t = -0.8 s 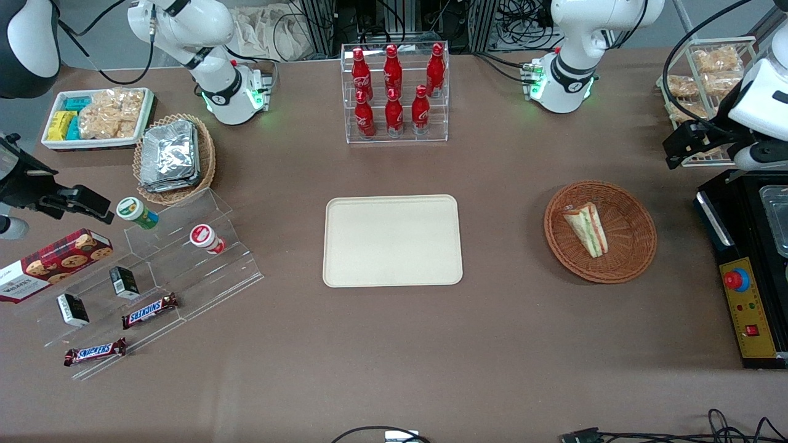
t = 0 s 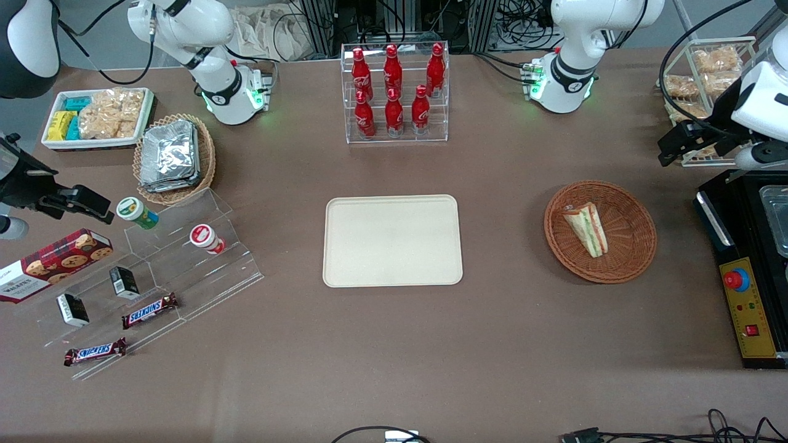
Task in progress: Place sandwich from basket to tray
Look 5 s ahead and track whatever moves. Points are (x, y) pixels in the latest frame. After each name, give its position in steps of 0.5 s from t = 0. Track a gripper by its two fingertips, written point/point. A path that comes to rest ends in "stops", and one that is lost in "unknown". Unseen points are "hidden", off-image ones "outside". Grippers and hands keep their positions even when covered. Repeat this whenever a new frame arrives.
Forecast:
wrapped triangular sandwich: (587, 229) (587, 229) (587, 229) (587, 229) (587, 229) (582, 230) (559, 211) (537, 193) (508, 177) (470, 201) (455, 233)
gripper: (664, 161)/(716, 151) (629, 194)/(671, 182) (593, 218)/(627, 207) (576, 231)/(607, 221) (569, 231)/(597, 221) (575, 227)/(586, 223) (603, 198)/(610, 196) (624, 163)/(632, 160) (498, 150)/(506, 150) (469, 171)/(477, 171) (452, 212)/(459, 213)

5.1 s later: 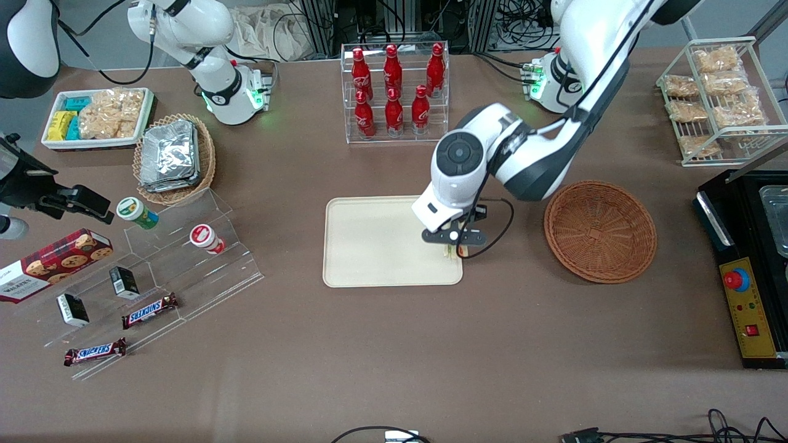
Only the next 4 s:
wrapped triangular sandwich: (452, 241) (445, 244) (439, 247) stops
gripper: (452, 221)/(458, 221) (443, 240)/(449, 240) (435, 240)/(441, 240) (427, 240)/(448, 241) (419, 242)/(453, 241) (448, 216)/(489, 210) (563, 188)/(609, 175) (644, 165)/(691, 155) (674, 161)/(721, 152)

